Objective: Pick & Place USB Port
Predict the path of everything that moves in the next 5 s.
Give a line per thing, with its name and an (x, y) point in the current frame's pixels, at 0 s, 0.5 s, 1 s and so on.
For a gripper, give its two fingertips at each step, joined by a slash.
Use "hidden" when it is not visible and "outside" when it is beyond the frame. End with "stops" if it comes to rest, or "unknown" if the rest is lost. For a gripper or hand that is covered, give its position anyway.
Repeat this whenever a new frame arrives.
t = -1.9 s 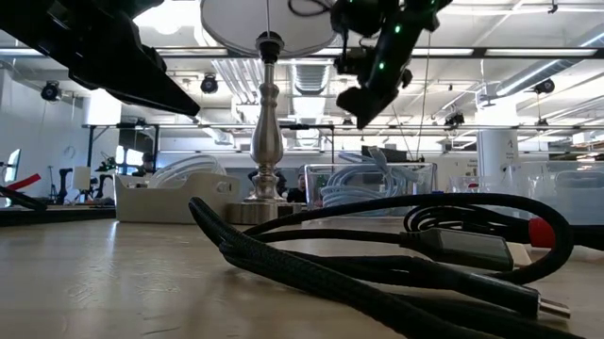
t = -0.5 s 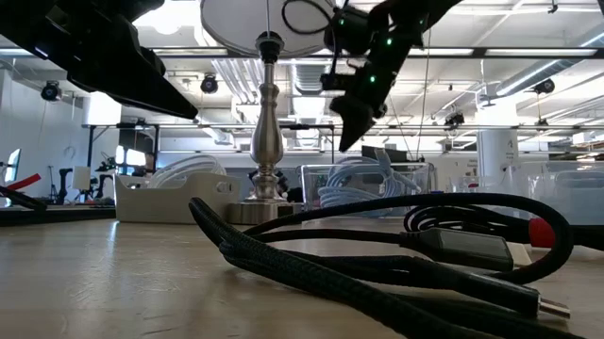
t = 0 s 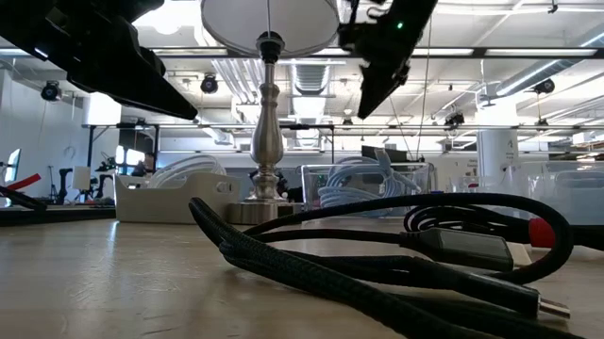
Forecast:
light blue coiled cable: hidden hidden hidden hidden hidden hidden hidden hidden hidden (524, 50) (404, 78)
black cable with red strap: (528, 230) (528, 230) (528, 230) (528, 230) (528, 230) (528, 230) (528, 230) (527, 230) (517, 229) (512, 229) (512, 229)
robot's right gripper: (361, 118)/(361, 118) (397, 86)/(397, 86) (481, 45)/(481, 45) (536, 92)/(536, 92) (554, 90)/(555, 95) outside outside outside outside (512, 13)/(512, 13) (406, 72)/(406, 72)

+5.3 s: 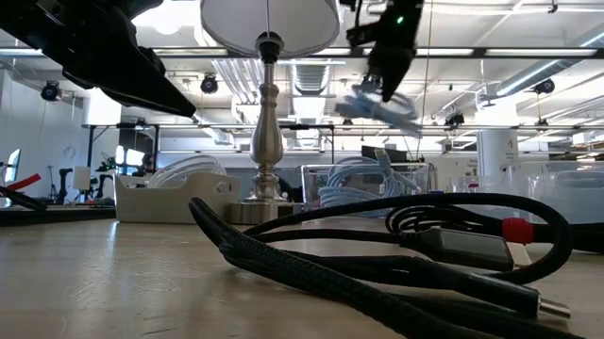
light blue coiled cable: (379, 109) (381, 125) (382, 140) (383, 155) stops
black cable with red strap: (512, 229) (512, 229) (512, 229) (512, 229) (512, 229) (512, 229) (512, 229) (512, 229) (512, 227) (513, 222) (519, 192)
robot's left gripper: (186, 108)/(180, 102) (186, 108)/(180, 102) (186, 109)/(180, 102) (185, 109)/(181, 101) (186, 109)/(181, 101) (186, 109)/(181, 101) (186, 109)/(181, 101) (194, 105)/(192, 99) (200, 107)/(200, 101) (203, 108)/(202, 103) (204, 108)/(203, 105)
robot's right gripper: (386, 101)/(386, 101) (374, 127)/(374, 127) (388, 141)/(388, 141) (385, 165)/(386, 164) (384, 166)/(388, 165) (403, 125)/(407, 126) (466, 103)/(469, 109) (511, 133)/(501, 145) (532, 240)/(521, 234) (539, 232)/(532, 227) (561, 256)/(554, 251)

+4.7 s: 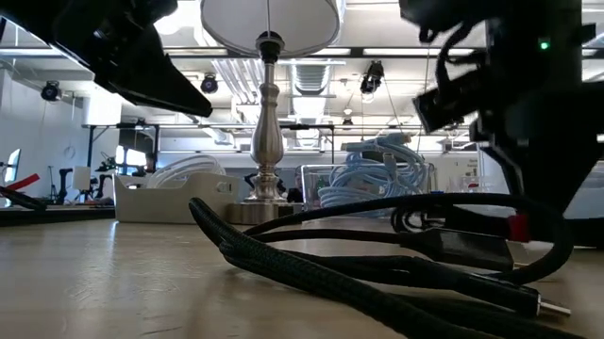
black cable with red strap: (515, 226) (522, 162) (507, 118) (525, 146) (553, 195) (556, 213) stops
black braided USB cable: (389, 267) (389, 267) (389, 267) (389, 267) (389, 267) (389, 267) (389, 267) (375, 267) (354, 267) (376, 225) (368, 270)
robot's right gripper: (541, 239)/(533, 233) (557, 202)/(555, 201) (483, 92)/(484, 93) (530, 159)/(534, 159) (538, 176)/(544, 174) (512, 158)/(523, 157) (377, 74)/(380, 87) (335, 162)/(339, 177) (310, 209)/(317, 217) (343, 253)/(345, 256) (354, 191)/(353, 198)

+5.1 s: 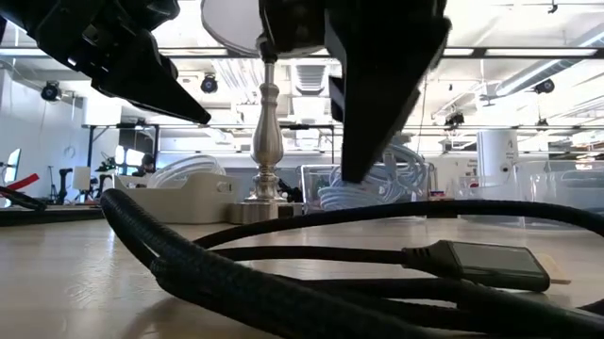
black braided USB cable: (366, 278) (366, 278) (381, 270) (403, 254) (444, 206) (484, 198) (523, 191) (555, 188) (557, 200) stops
robot's left gripper: (202, 116)/(199, 113) (202, 116)/(199, 113) (201, 118)/(197, 114) (200, 118)/(196, 115) (200, 118)/(196, 116) (200, 118)/(196, 116) (201, 118)/(196, 116) (200, 118)/(196, 115) (200, 118)/(196, 115) (178, 114)/(169, 110) (22, 152)/(8, 142)
robot's right gripper: (352, 171)/(351, 179) (348, 140)/(348, 165) (379, 237)/(373, 245) (372, 299)/(368, 296) (415, 190)/(415, 190) (465, 109)/(465, 109) (521, 147)/(521, 147) (544, 171)/(545, 171) (516, 152)/(526, 151) (400, 80)/(407, 91) (349, 119)/(356, 125)

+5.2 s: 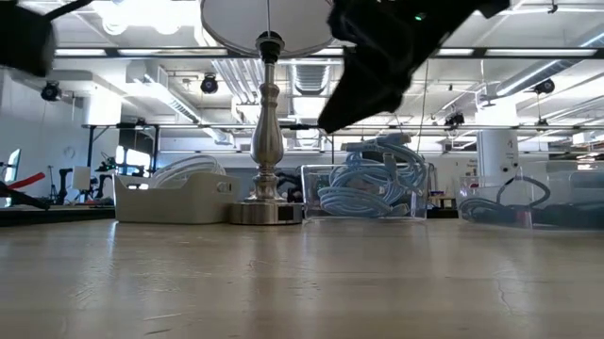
black bundled cable: hidden hidden hidden hidden hidden (156, 32) (166, 21) (179, 31) (299, 66) (433, 94) (527, 126)
robot's left gripper: outside outside outside (112, 94)/(112, 92) outside outside outside outside outside (182, 24)/(183, 20) (183, 26)/(184, 22)
robot's right gripper: (320, 126)/(326, 130) (277, 150)/(281, 152) (272, 139)/(277, 142) (234, 94)/(238, 101) (187, 15)/(195, 29) (156, 3)/(164, 22) (156, 3)/(164, 20) (173, 22)/(175, 27) (257, 39)/(259, 45) (448, 100)/(450, 102) (528, 134)/(531, 133)

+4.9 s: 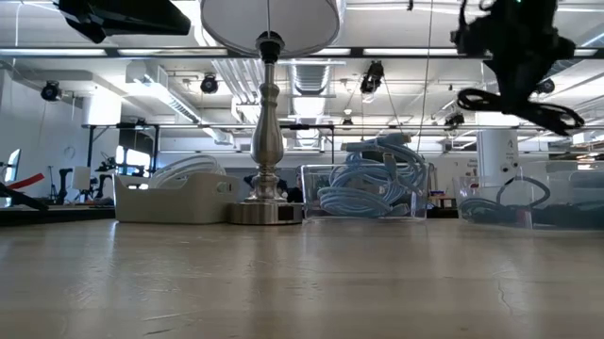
black bundled cable: (520, 110) (547, 171) (545, 182) (542, 190) stops
robot's left gripper: (183, 26)/(184, 22) (183, 27)/(183, 23) (183, 26)/(184, 23) outside outside (140, 5)/(133, 0) (141, 32)/(136, 28) (152, 63)/(149, 60) (155, 74)/(154, 71) (156, 91)/(155, 89) (156, 96)/(155, 94)
robot's right gripper: (509, 113)/(512, 113) (539, 181)/(543, 180) (520, 169)/(531, 168) (432, 53)/(431, 66) outside outside (480, 21)/(465, 31) (503, 34)/(487, 42) (481, 81)/(475, 86) (472, 89)/(468, 92) (472, 89)/(468, 92)

